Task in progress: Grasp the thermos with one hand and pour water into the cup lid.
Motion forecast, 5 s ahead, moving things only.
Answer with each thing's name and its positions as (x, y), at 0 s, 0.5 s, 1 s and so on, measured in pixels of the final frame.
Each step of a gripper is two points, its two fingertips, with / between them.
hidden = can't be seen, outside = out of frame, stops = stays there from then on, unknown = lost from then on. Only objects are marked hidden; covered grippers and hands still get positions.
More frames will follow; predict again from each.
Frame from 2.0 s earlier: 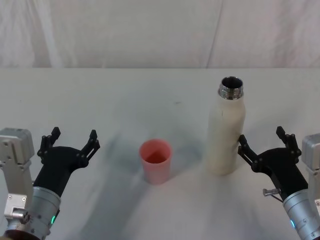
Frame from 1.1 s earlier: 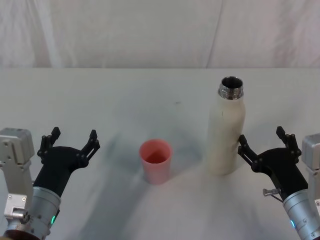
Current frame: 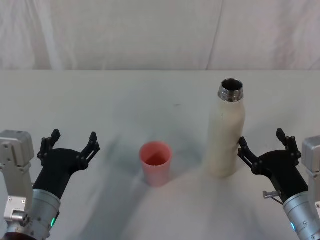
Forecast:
robot's right gripper: (241, 135)/(276, 127) (243, 135)/(278, 128) (248, 143)/(284, 135) (232, 149)/(266, 138) (226, 145)/(261, 135) (218, 143)/(252, 132) (212, 139)/(245, 129) (210, 136)/(242, 126) (206, 131)/(238, 122) stops

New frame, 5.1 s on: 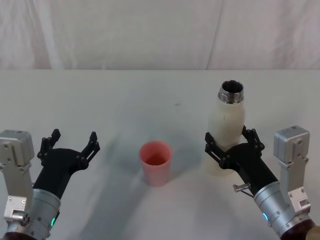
cream thermos bottle: (226, 130) (225, 128) (225, 120) (224, 115) (222, 110) (219, 110) (213, 113) (211, 115) (212, 116) (212, 118) (212, 123)
robot's right gripper: (207, 131)/(237, 122) (207, 130)/(237, 121) (206, 124)/(237, 113) (208, 113)/(239, 99) (203, 111)/(234, 92) (199, 120)/(226, 97) (193, 125)/(216, 97) (195, 129)/(214, 99) (197, 133)/(212, 103) (197, 136)/(210, 106) (195, 143)/(205, 112)

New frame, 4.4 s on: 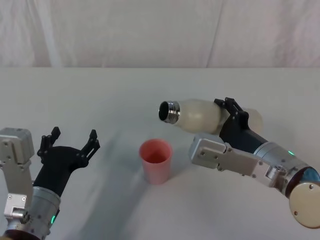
cream thermos bottle: (213, 118) (212, 122) (211, 126) (211, 130) (215, 129) (217, 129) (217, 127) (215, 124) (214, 123) stops
robot's right gripper: (198, 135)/(211, 104) (195, 141)/(206, 110) (196, 146)/(203, 115) (200, 145)/(206, 115) (204, 145)/(209, 114) (205, 144)/(210, 114) (206, 144)/(209, 114) (205, 142)/(207, 113) (203, 141)/(205, 112) stops

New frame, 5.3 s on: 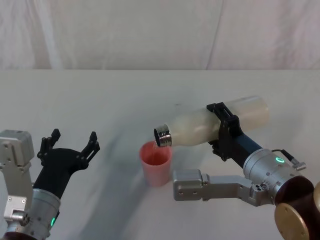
cream thermos bottle: (214, 122) (214, 121) (213, 120) (212, 118) (212, 118) (213, 119) (211, 118) (209, 116) (208, 111) (209, 107) (212, 107)
robot's right gripper: (203, 139)/(204, 109) (204, 138)/(204, 108) (203, 138)/(204, 108) (203, 137)/(203, 107) (203, 136)/(203, 106) (203, 138)/(204, 108) (200, 137)/(203, 107) (197, 132)/(203, 101) (194, 127)/(203, 95) (194, 122)/(208, 90) (194, 122)/(214, 91)

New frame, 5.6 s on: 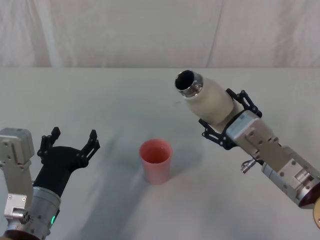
cream thermos bottle: (217, 107) (224, 110) (231, 114) (235, 119) (238, 121) (238, 122) (237, 125) (236, 126) (236, 127) (236, 128) (237, 130)
robot's right gripper: (198, 120)/(224, 93) (202, 121)/(231, 98) (213, 121)/(243, 103) (217, 124)/(248, 109) (219, 125)/(250, 111) (220, 126)/(250, 113) (219, 129)/(249, 117) (217, 131)/(246, 119) (217, 131)/(246, 119) (216, 132)/(247, 119) (219, 133)/(250, 121)

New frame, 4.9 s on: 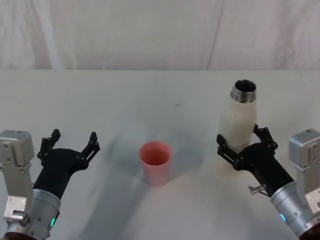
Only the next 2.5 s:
robot's right gripper: (218, 133)/(249, 121) (222, 135)/(253, 124) (223, 138)/(254, 127) (226, 142)/(258, 131) (226, 148)/(258, 138) (225, 152)/(257, 141)

